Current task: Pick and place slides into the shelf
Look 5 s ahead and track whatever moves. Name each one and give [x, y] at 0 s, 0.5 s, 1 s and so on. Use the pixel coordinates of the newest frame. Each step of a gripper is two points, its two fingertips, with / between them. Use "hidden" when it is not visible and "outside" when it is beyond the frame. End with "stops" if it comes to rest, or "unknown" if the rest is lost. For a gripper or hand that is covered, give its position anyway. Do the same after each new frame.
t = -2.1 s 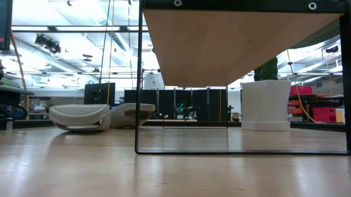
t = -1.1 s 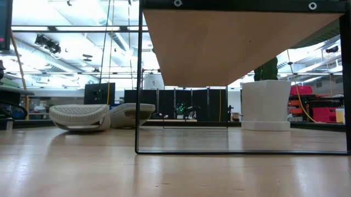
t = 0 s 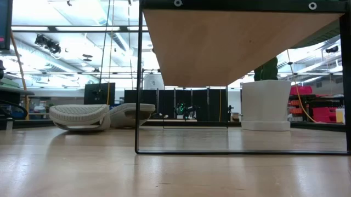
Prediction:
robot's right gripper: outside outside outside outside outside outside outside outside outside outside [286, 5]/[283, 4]

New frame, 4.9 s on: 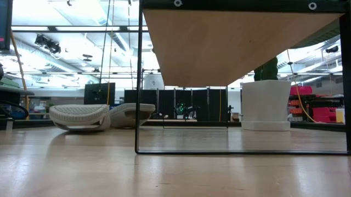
green slide sandal: hidden hidden hidden hidden [230, 39] [229, 39] [230, 39] [234, 39] [238, 40] [241, 41] [245, 42]
robot's right gripper: [286, 3]/[283, 2] [289, 22]/[286, 21] [291, 29]/[286, 28] [294, 31]/[285, 28] [299, 32]/[286, 28] [299, 37]/[284, 31] [308, 37]/[290, 31] [309, 40]/[291, 34] [303, 43]/[287, 36] [310, 39]/[291, 34] [317, 39]/[298, 35]

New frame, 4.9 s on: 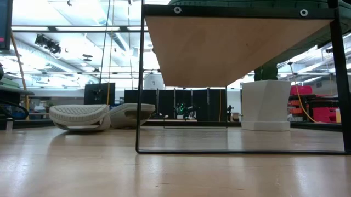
robot's left gripper: outside outside [136, 9]/outside [134, 34]/[143, 5] [108, 56]/[122, 40] [99, 65]/[117, 55] [85, 70]/[105, 63] [87, 81]/[106, 77] [85, 86]/[103, 80] [87, 90]/[104, 82] [78, 107]/[96, 100]
robot's right gripper: [317, 39]/[297, 35] [311, 24]/[293, 20] outside outside outside outside outside outside outside stops

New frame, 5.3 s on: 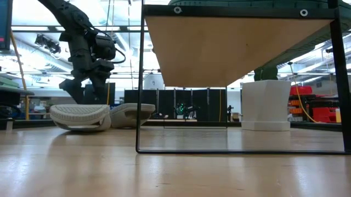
beige slide sandal: [81, 118] [82, 116] [83, 114] [82, 114] [82, 114] [82, 114] [82, 114] [82, 114] [81, 116] [77, 115] [89, 96]
robot's left gripper: [84, 107]/[102, 99] [82, 115]/[101, 107] [85, 115]/[105, 104] [90, 107]/[109, 96] [88, 94]/[107, 79] [88, 76]/[98, 58] [87, 70]/[88, 66] [69, 96]/[63, 110] [73, 104]/[67, 123] [61, 109]/[60, 112] [88, 43]/[88, 43]

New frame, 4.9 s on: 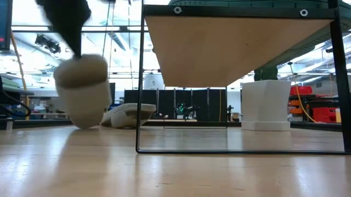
beige slide sandal: [83, 90] [111, 120] [116, 114] [118, 113] [118, 113] [118, 113] [118, 113] [118, 113] [118, 114] [115, 116] [110, 109]
robot's left gripper: [80, 56]/[80, 56] outside [99, 3]/[101, 2] [101, 37]/[98, 29] [113, 55]/[110, 48] [125, 74]/[124, 66] [130, 66]/[121, 71] [134, 84]/[124, 98] [138, 96]/[133, 115] [138, 105]/[139, 115] [139, 97]/[139, 100]

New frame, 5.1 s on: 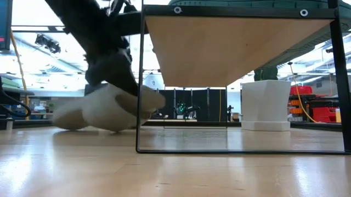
beige slide sandal: [109, 108] [58, 77] [109, 21] [128, 4] [155, 1] hidden hidden hidden hidden hidden hidden
robot's left gripper: [134, 91]/[135, 94] [103, 49]/[104, 51] outside outside outside outside outside [152, 0]/outside [160, 11]/[162, 8] [161, 12]/[163, 9] [165, 18]/[167, 15]

